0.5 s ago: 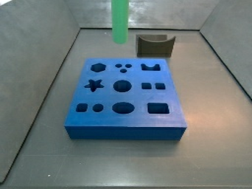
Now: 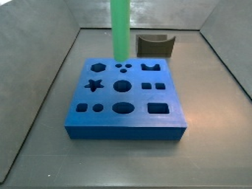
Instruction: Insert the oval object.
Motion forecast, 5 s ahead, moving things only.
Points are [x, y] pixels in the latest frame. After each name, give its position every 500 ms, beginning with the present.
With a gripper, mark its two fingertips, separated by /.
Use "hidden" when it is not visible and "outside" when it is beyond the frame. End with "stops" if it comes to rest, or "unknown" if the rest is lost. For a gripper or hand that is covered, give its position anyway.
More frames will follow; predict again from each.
green oval peg: [120, 25] [118, 44] [115, 62] [117, 65] [116, 70] [119, 73] [125, 75] [124, 75] [121, 79] [127, 89] [128, 95]
gripper: outside [127, 21]/[104, 18] [120, 49]/[105, 41] [117, 54]/[110, 43] [112, 56]/[113, 43] [110, 66]/[113, 53] [118, 66]/[123, 54] [119, 66]/[124, 53] [113, 70]/[119, 58] [121, 79]/[126, 67] [123, 87]/[128, 75]

